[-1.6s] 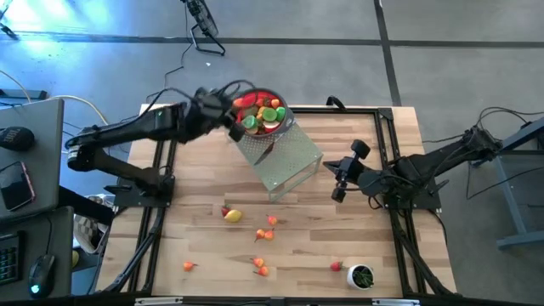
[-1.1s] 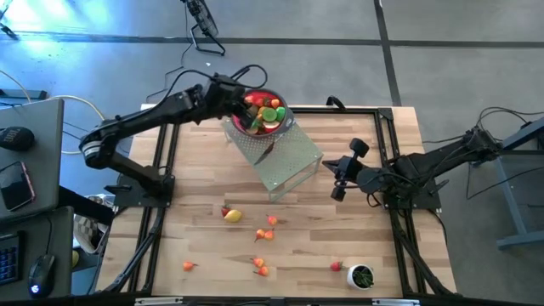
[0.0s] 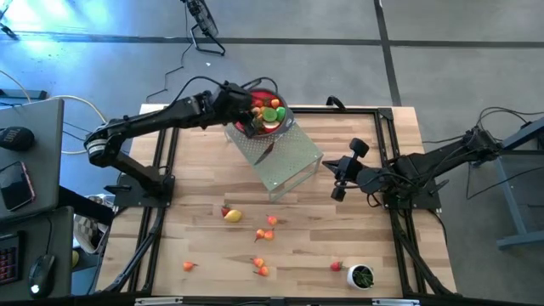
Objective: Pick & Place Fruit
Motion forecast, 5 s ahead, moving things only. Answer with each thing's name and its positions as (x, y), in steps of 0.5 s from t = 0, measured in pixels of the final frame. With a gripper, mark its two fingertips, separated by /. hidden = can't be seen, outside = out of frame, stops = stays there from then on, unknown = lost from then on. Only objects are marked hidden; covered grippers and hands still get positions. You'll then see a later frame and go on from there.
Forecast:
robot's left gripper: (253, 108)/(256, 112) (254, 140)/(256, 144) (240, 173)/(242, 176) (230, 207)/(232, 211) (214, 235)/(216, 238) (195, 254)/(198, 256) (187, 261)/(190, 263) (179, 257)/(189, 264) (184, 263)/(196, 272) stops

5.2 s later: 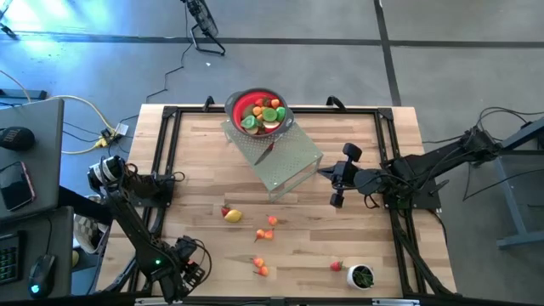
orange-red cherry: hidden hidden hidden hidden hidden hidden hidden hidden (196, 256) (208, 250) hidden
robot's left gripper: (183, 261)/(194, 270) (184, 265)/(194, 273) (184, 264)/(195, 272) (187, 263)/(197, 271) (187, 263)/(197, 271) (187, 263)/(197, 270) (189, 264)/(195, 269) (189, 265)/(195, 270) (190, 258)/(196, 263) (211, 241)/(216, 247) (230, 200)/(235, 207)

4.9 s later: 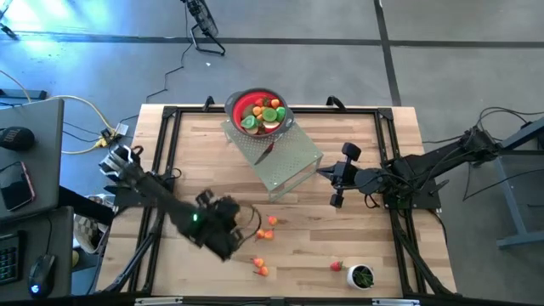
robot's left gripper: (229, 209)/(233, 216) (228, 158)/(234, 165) (233, 123)/(240, 128) (233, 102)/(240, 107) (244, 104)/(250, 108) (247, 109)/(253, 113) (249, 109)/(255, 113) (250, 106)/(256, 111) (248, 104)/(258, 112) (242, 101)/(253, 109) (249, 113)/(260, 119)
robot's right gripper: (317, 170)/(317, 170) (317, 170)/(317, 170) (316, 158)/(316, 158) (316, 152)/(316, 152) stops

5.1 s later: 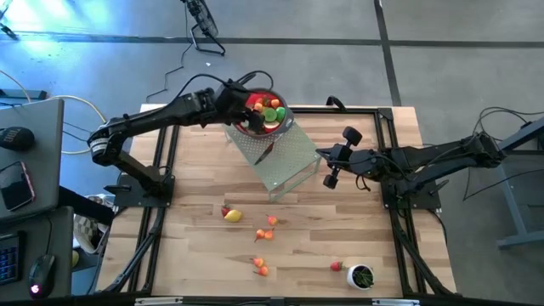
robot's left gripper: (250, 111)/(262, 117) (249, 105)/(260, 113) (249, 105)/(260, 114) (267, 126)/(272, 141) (263, 185)/(261, 203) (245, 196)/(243, 213) (243, 202)/(241, 220) stops
robot's right gripper: (316, 150)/(316, 150) (316, 150)/(316, 150) (316, 150)/(316, 150) (316, 150)/(316, 150) (312, 156)/(312, 156) (307, 160)/(307, 160) (300, 166)/(300, 166) (304, 176)/(304, 176) (310, 181)/(310, 181) stops

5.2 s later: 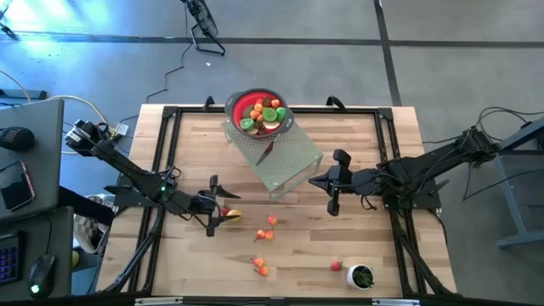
robot's left gripper: (241, 200)/(240, 217) (241, 205)/(239, 222) (241, 207)/(239, 224) (241, 210)/(238, 227) (241, 210)/(238, 227) (241, 211)/(238, 227) (237, 209)/(236, 225) (228, 204)/(231, 218) (227, 209)/(229, 223) (228, 209)/(231, 223) (227, 205)/(230, 219)

